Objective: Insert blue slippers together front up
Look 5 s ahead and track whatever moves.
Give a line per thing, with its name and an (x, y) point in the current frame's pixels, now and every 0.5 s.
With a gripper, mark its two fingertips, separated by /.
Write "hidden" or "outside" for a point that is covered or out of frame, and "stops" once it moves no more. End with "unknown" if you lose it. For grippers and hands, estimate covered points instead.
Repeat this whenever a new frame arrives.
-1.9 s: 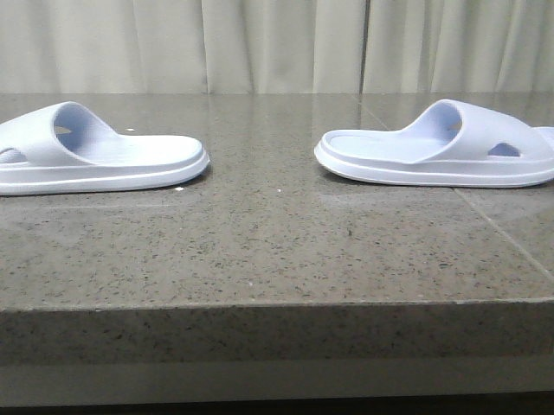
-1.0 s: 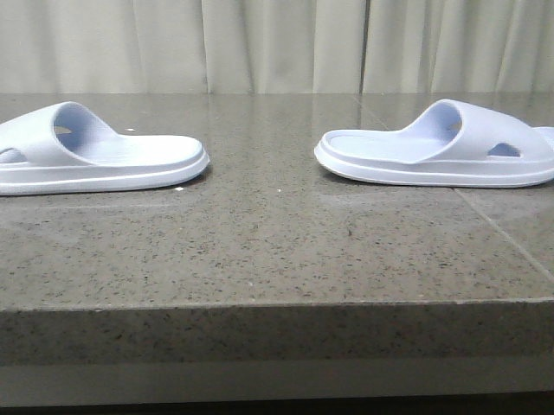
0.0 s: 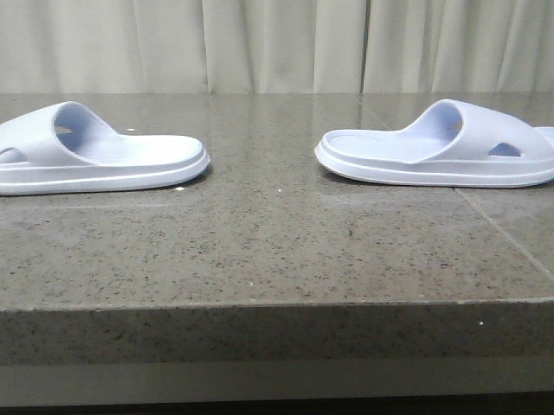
pale blue slipper: (88, 154) (88, 154) (88, 154) (88, 154) (88, 154) (88, 154) (89, 154) (92, 153) (101, 131) (114, 124) (132, 133)

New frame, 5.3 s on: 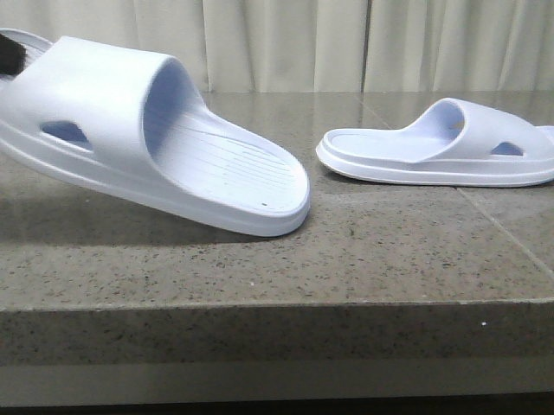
pale blue slipper: (144, 138) (144, 138) (144, 137) (168, 126) (218, 119) (241, 175) (243, 185) (237, 186) (241, 185) (240, 165) (238, 154)
pale blue slipper: (447, 150) (447, 150) (446, 146) (455, 97) (471, 21) (453, 75) (374, 129) (316, 144) (325, 142) (326, 130) (319, 123)
left gripper: (23, 61)/(10, 85) (23, 61)/(10, 85) (24, 59)/(11, 84) (52, 53)/(39, 76) (108, 61)/(95, 83) (129, 155)/(115, 174) (131, 172)/(117, 190) (125, 173)/(112, 191) (129, 170)/(115, 189) (136, 141)/(123, 159) (139, 132)/(126, 150)
right gripper: outside outside outside (539, 124)/(551, 147) outside outside (481, 87)/(498, 108) (413, 116)/(434, 140) (432, 98)/(471, 134) outside outside

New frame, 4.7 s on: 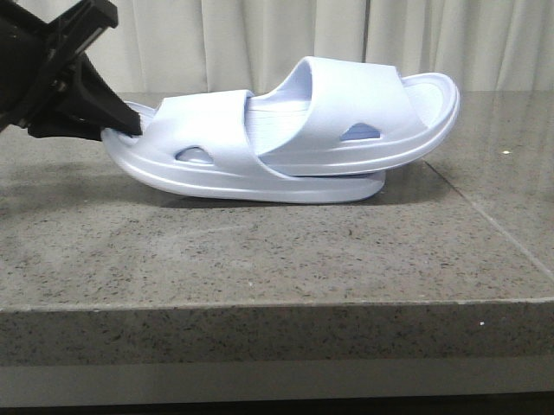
pale blue slipper: (325, 124) (316, 123) (315, 124) stops

